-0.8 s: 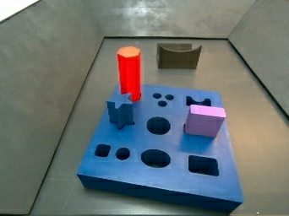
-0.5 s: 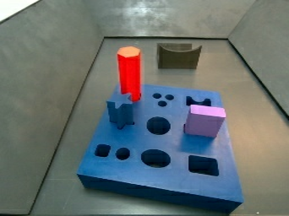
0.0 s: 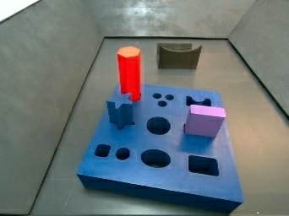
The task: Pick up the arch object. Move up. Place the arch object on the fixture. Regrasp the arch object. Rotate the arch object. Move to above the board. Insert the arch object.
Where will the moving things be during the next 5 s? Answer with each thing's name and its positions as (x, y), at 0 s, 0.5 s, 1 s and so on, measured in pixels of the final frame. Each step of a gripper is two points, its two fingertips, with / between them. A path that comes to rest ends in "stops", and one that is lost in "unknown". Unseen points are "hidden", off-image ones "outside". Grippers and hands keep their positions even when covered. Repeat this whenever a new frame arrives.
yellow arch block: hidden (173, 5) (181, 25) (186, 37) (185, 50) (193, 61) (201, 73) (201, 80) (199, 85) (194, 91) (192, 94)
blue board with holes: (161, 143) (161, 143) (161, 143) (161, 143) (161, 143) (161, 143) (161, 143) (158, 143) (155, 143) (149, 142) (148, 137)
red hexagonal peg: (130, 75) (130, 75) (130, 75) (130, 75) (130, 75) (130, 75) (130, 75) (128, 75) (126, 74) (123, 74) (123, 71)
blue star peg: (121, 111) (121, 111) (121, 111) (121, 111) (121, 111) (121, 111) (121, 111) (118, 110) (116, 110) (112, 108) (113, 104)
purple rectangular block: (205, 121) (205, 121) (205, 121) (205, 121) (205, 121) (205, 121) (205, 121) (202, 121) (198, 121) (194, 120) (192, 116)
gripper: outside outside (194, 34)/(171, 32) (198, 42)/(175, 40) (195, 56)/(174, 52) (202, 64)/(182, 61) (211, 77)/(191, 75) (218, 87)/(197, 85) (212, 90)/(192, 88) (202, 99)/(183, 97) (200, 103)/(182, 100)

